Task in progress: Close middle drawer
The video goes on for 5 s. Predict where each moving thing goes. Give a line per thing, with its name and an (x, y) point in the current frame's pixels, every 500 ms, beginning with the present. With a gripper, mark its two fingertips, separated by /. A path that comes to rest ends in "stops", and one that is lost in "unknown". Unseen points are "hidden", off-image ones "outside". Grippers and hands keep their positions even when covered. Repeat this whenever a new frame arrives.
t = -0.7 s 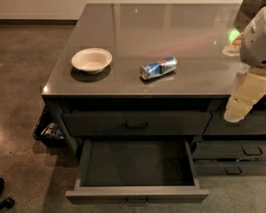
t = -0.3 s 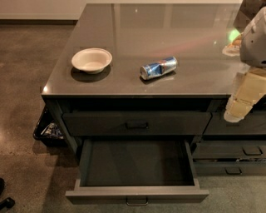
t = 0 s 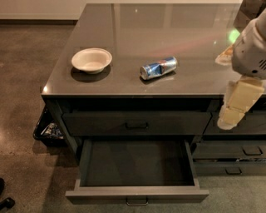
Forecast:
robot gripper: (217, 61)/(224, 126) (199, 96)/(206, 160) (191, 117)/(197, 179) (187, 130)/(193, 192) (184, 144)/(189, 204) (177, 157)/(185, 211) (174, 163)/(183, 211) (168, 171)/(179, 211) (163, 177)/(176, 211) (159, 181)/(173, 211) (156, 186)/(171, 211)

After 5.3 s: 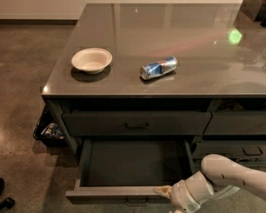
dark gray drawer: (136, 168) (136, 168) (136, 168) (136, 168) (136, 165) (136, 163) (136, 159) (136, 150) (136, 146) (136, 142) (136, 137)
robot gripper: (154, 190)/(170, 211) (152, 193)/(168, 211) (151, 195)/(166, 211) (149, 197)/(165, 211) (148, 191)/(163, 211) (146, 189)/(161, 211) (146, 187)/(160, 211) (149, 179)/(161, 211) (151, 169)/(160, 211) (152, 164)/(160, 206) (152, 159)/(160, 201)

